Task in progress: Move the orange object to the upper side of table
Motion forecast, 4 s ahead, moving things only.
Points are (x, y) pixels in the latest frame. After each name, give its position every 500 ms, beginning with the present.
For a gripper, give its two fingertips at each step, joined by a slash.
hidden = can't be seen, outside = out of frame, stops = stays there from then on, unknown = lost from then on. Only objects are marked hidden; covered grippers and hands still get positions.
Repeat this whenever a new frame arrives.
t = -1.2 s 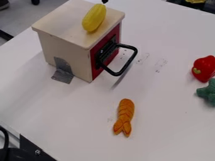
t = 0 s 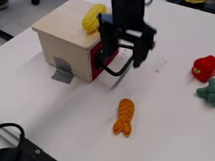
orange toy shrimp: (124, 117) (123, 117) (123, 117) (121, 113) (118, 94) (140, 63) (159, 45) (165, 43) (165, 48)
black robot gripper: (110, 56)/(136, 67) (110, 78)/(134, 89) (109, 99)/(131, 111) (110, 113)/(129, 124) (111, 97)/(124, 104) (135, 65)/(146, 70) (154, 46)/(164, 50) (158, 44)/(170, 49) (155, 47)/(173, 54)

